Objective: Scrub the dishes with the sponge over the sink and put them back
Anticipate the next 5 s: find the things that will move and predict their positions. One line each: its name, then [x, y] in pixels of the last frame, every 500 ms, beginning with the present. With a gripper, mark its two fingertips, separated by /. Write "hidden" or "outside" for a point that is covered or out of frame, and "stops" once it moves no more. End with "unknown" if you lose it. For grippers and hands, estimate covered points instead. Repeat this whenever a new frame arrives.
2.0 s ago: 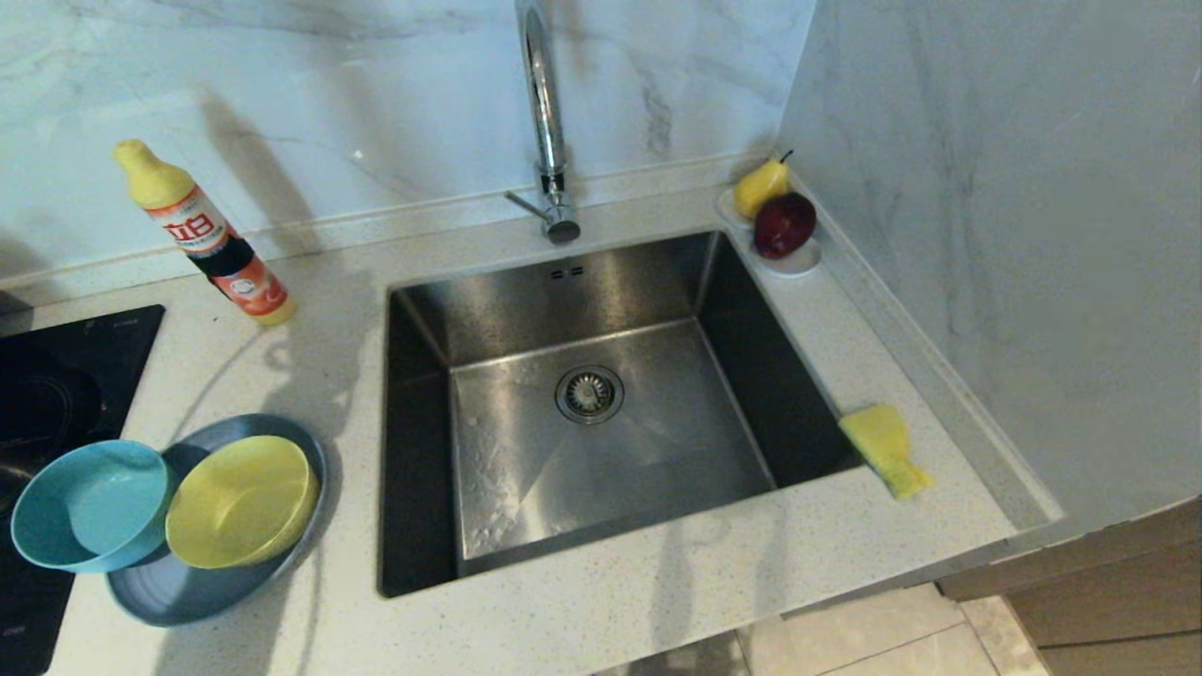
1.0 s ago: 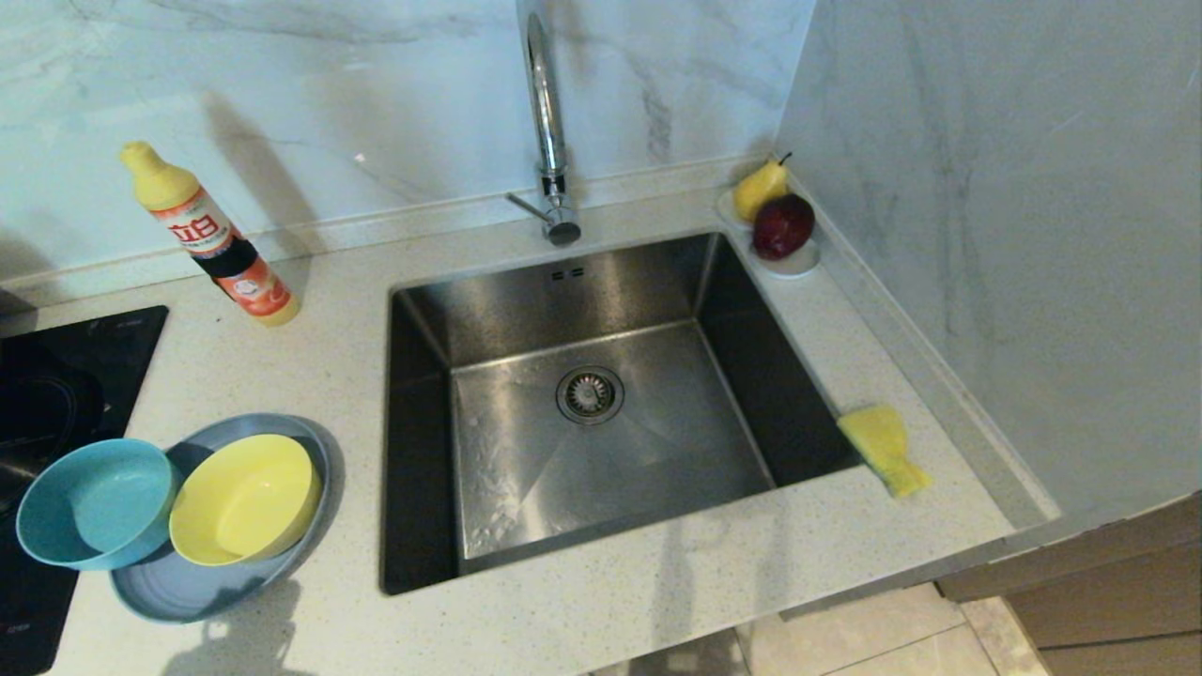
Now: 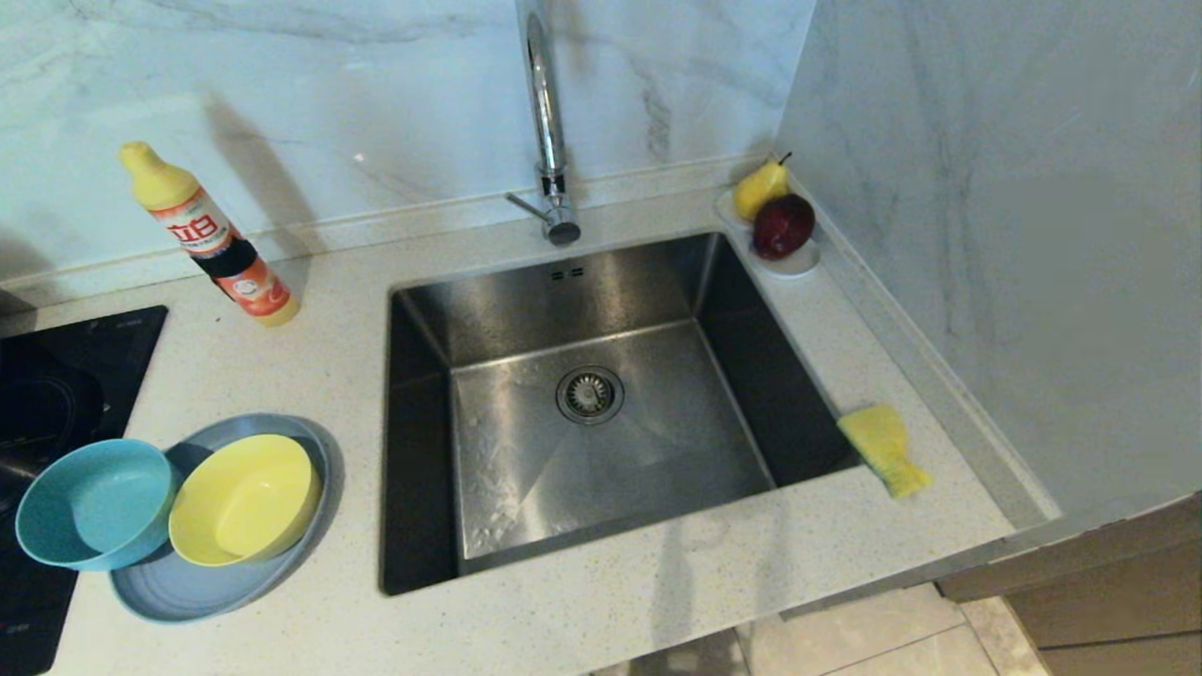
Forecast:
robot's left gripper: outside outside [147, 184]/[149, 184] [372, 139]/[372, 138] [431, 166]/[432, 165] [454, 175]/[454, 175] [470, 175]/[470, 174] [485, 186]/[486, 185] [491, 184]/[491, 184] [499, 188]/[500, 188] [509, 193]/[510, 192]

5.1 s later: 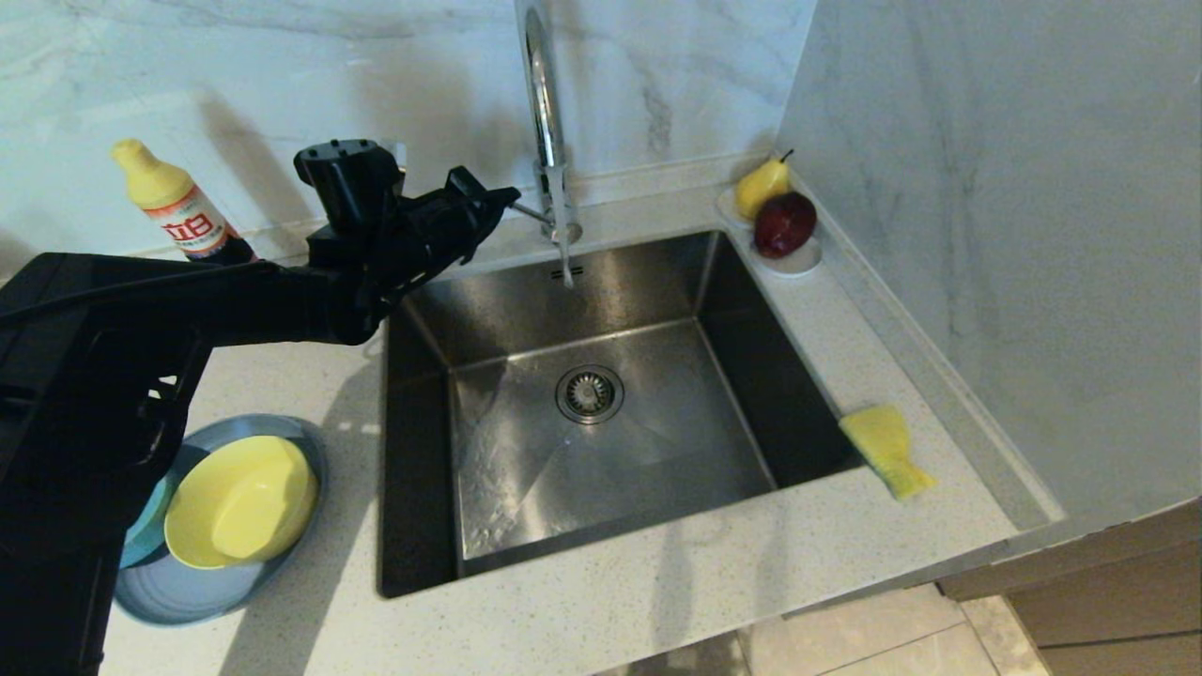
robot's left gripper: [512, 195]/[513, 194] [514, 203]/[515, 202] [520, 213]/[520, 212] [482, 173]/[482, 172] [377, 117]/[378, 116] [179, 149]/[181, 149] outside outside outside outside outside

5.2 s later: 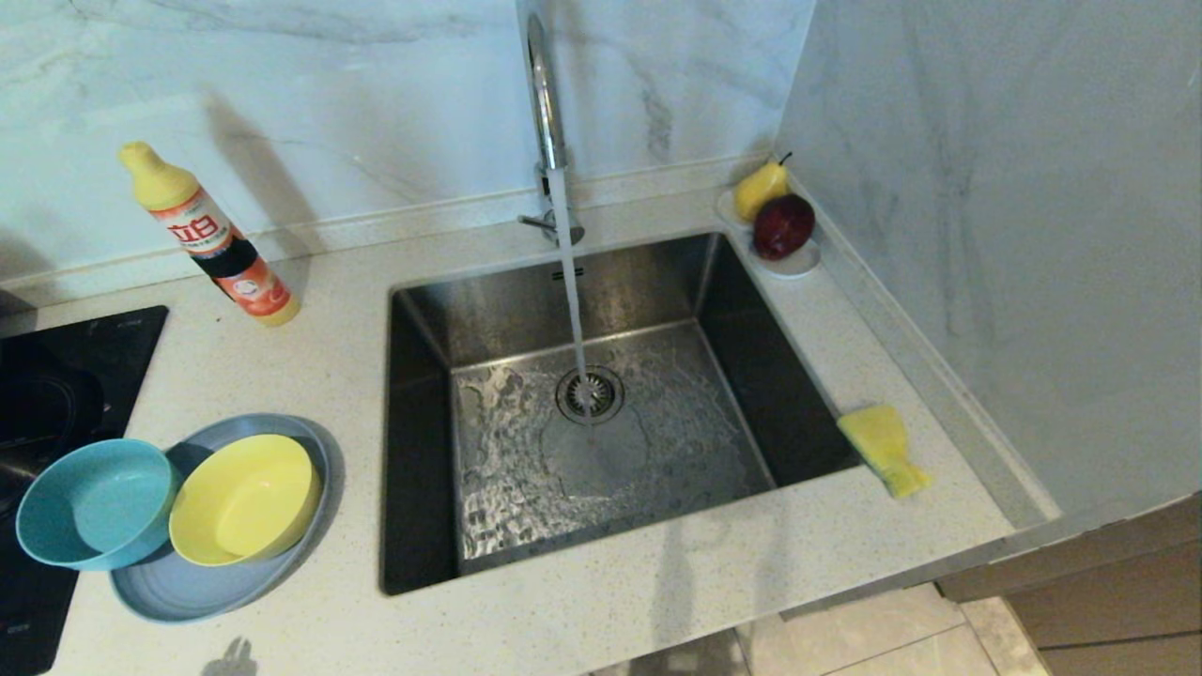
robot's right gripper: outside outside outside outside outside outside [1047, 428]/[1049, 427] [954, 468]/[985, 454] [909, 485]/[970, 458] [871, 479]/[941, 450] [860, 485]/[932, 454]

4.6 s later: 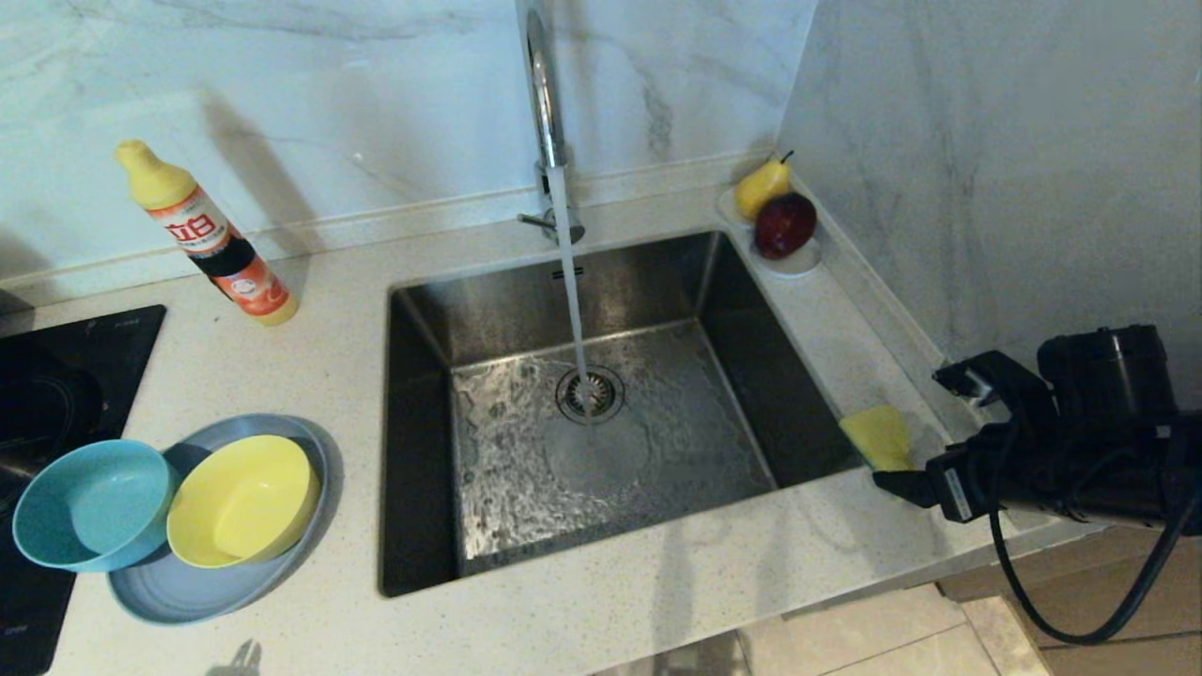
robot's right gripper: [868, 481]/[939, 451] [857, 481]/[929, 450] [845, 467]/[915, 436] [857, 466]/[903, 444] [880, 454]/[882, 453] [880, 456]/[886, 453] [859, 460]/[906, 438] [867, 475]/[932, 443] [877, 494]/[948, 456] [880, 505]/[953, 466] [879, 511]/[952, 472]

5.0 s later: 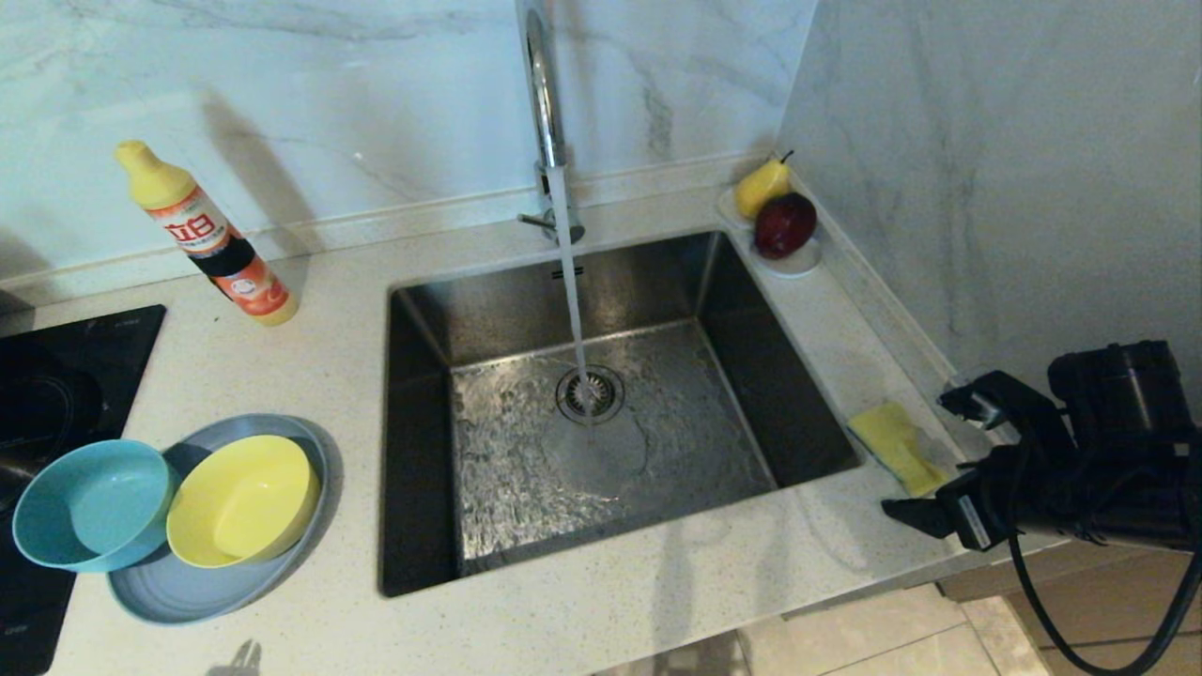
yellow-green sponge: [896, 447] [896, 447] [895, 447] [892, 445] [888, 435] [878, 419] [856, 409] [836, 432] [796, 412] [753, 395] [724, 396]
robot's right gripper: [879, 511]/[952, 472] [877, 515]/[950, 475] [882, 509]/[939, 479] [905, 491]/[907, 490] [907, 485]/[908, 485] [900, 472]/[901, 471] [874, 472]/[875, 471] [860, 508]/[861, 507] [815, 516]/[816, 514] [760, 448]/[762, 446] [735, 471]/[737, 469]

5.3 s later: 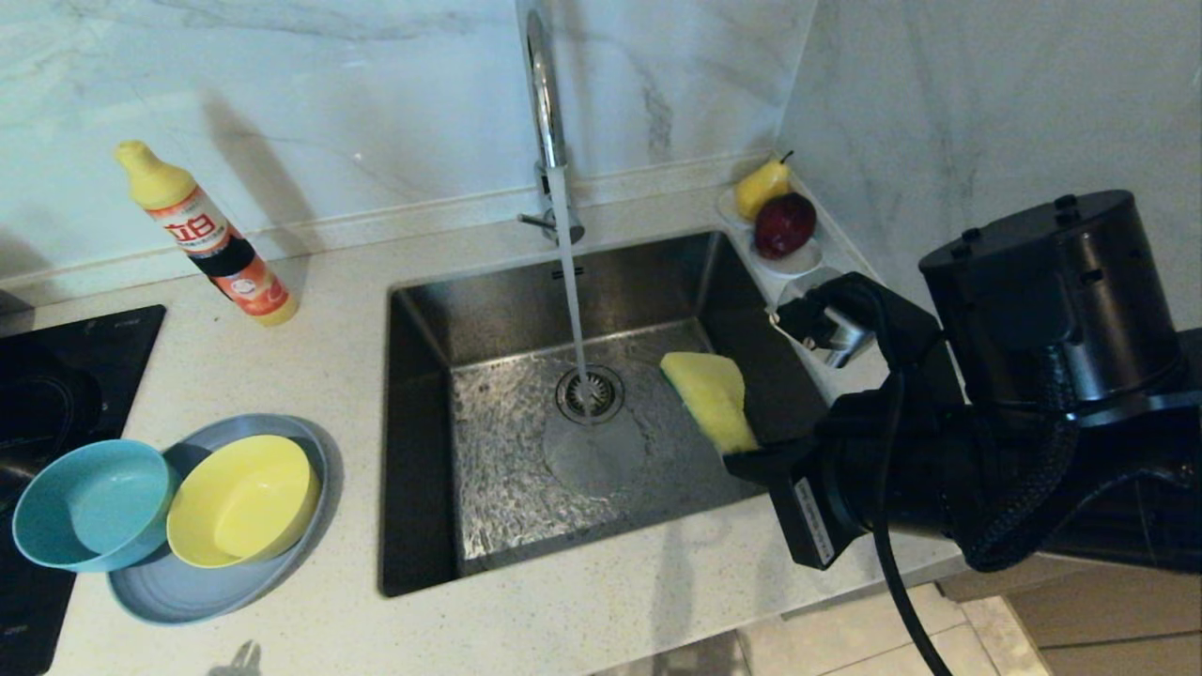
yellow-green sponge: [712, 404] [700, 408] [716, 413] [718, 402] [713, 407] [705, 414] [700, 420] stops
robot's left gripper: outside outside outside outside outside [34, 321]/[53, 322] [4, 362]/[102, 354] outside/[118, 385] [9, 424]/[133, 391] outside/[118, 345] outside/[74, 402]
robot's right gripper: [722, 472]/[723, 471] [709, 473]/[711, 472] [730, 484]/[732, 482] [733, 469]/[734, 468] [726, 478]/[728, 476] [716, 482]/[718, 480] [711, 484]/[713, 483] stops

